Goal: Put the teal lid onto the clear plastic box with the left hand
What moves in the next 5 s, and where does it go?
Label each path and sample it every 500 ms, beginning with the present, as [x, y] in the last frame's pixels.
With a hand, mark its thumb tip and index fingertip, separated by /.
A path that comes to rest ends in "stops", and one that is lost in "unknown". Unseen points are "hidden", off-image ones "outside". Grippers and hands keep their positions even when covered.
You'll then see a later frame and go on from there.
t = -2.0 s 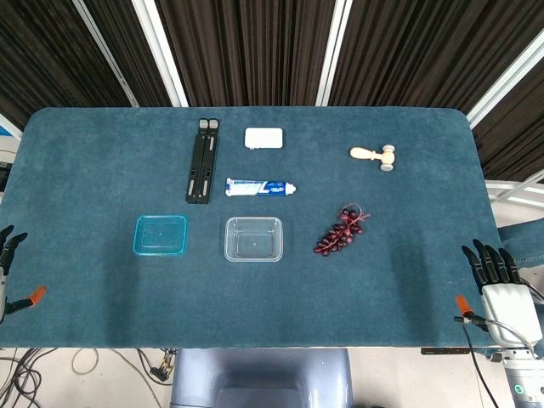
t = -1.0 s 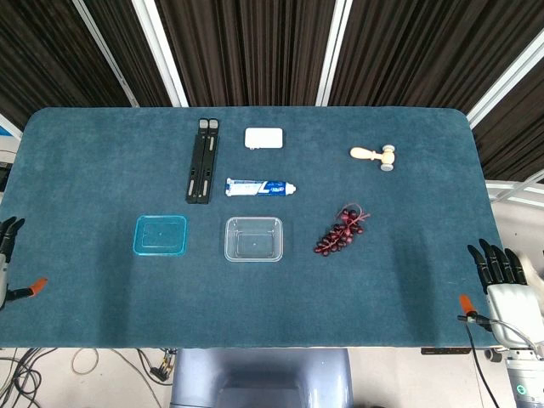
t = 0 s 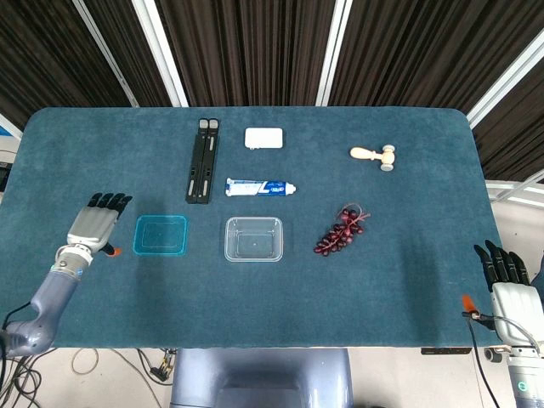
teal lid: [161, 235] [161, 235] [161, 235] [161, 235] [161, 235] [161, 235] [161, 235] [161, 232] [165, 225] [186, 217] [232, 222]
left hand: [120, 251]/[132, 197] [138, 254]/[150, 201] [150, 257]/[163, 206] [154, 259]/[167, 208] [157, 259]/[171, 209] [157, 259]/[173, 209] [158, 259]/[173, 208] [159, 256]/[172, 204] [164, 249]/[175, 198] [183, 244]/[196, 189] [225, 249]/[243, 193]

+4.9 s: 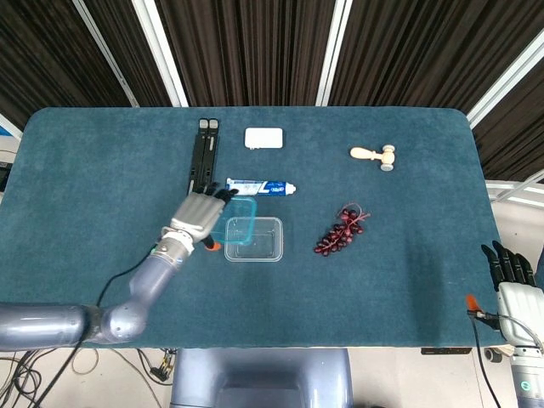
teal lid: [227, 219] [254, 233] [249, 232] [253, 237] stops
left hand: [220, 247]/[237, 190] [246, 257]/[266, 204] [244, 258]/[259, 203] [248, 263]/[263, 209] stops

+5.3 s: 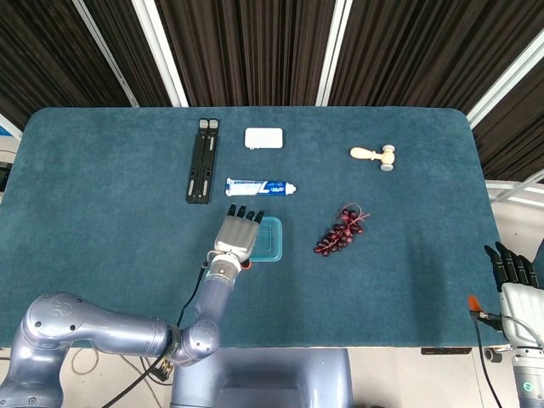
left hand: [251, 264]/[263, 212] [251, 264]/[264, 213] [251, 265]/[266, 214] [253, 266]/[272, 216] [253, 253]/[268, 220] [241, 242]/[248, 223] [230, 243]/[237, 226] [235, 246]/[243, 228] [240, 252]/[249, 235] [242, 254]/[251, 238] [242, 249]/[251, 233]

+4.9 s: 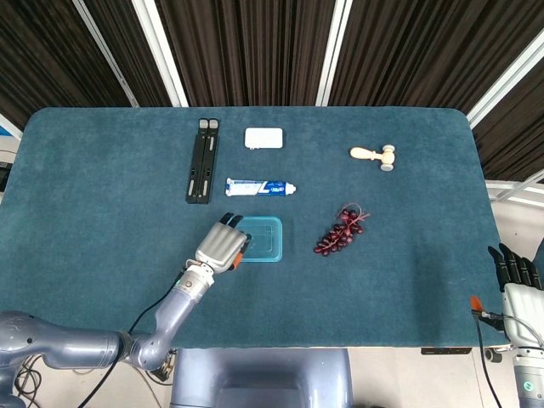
left hand: [241, 254]/[250, 238] [247, 228]/[254, 211] [264, 222]/[270, 203] [276, 224]/[283, 206] [277, 225]/[285, 207] [276, 226]/[285, 208] [277, 227]/[287, 210] [277, 227]/[287, 211] [278, 228]/[288, 213] [280, 230]/[290, 215] [277, 235]/[288, 219]

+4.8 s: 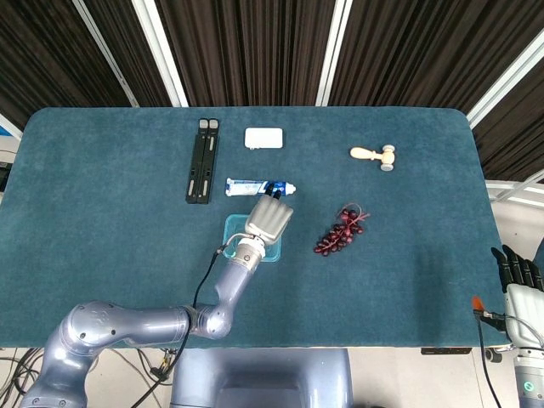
left hand: [280, 230]/[291, 215] [272, 241]/[284, 225] [269, 251]/[281, 235] [269, 254]/[282, 239] [270, 256]/[283, 241] [271, 258]/[284, 243] [272, 259]/[284, 244] [271, 258]/[284, 244] [269, 256]/[282, 242] [267, 255]/[279, 240] [263, 247]/[275, 232]

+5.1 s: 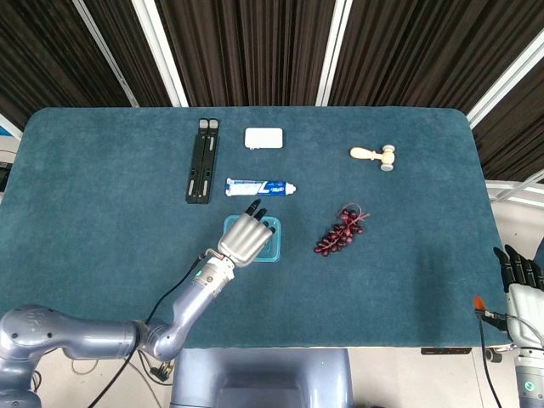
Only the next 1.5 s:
left hand: [263, 245]/[275, 229] [204, 225]/[214, 191] [93, 253]/[85, 209] [51, 296]/[38, 247]
right hand: [475, 297]/[494, 247] [475, 296]/[491, 247] [471, 297]/[481, 247] [463, 298]/[468, 248]

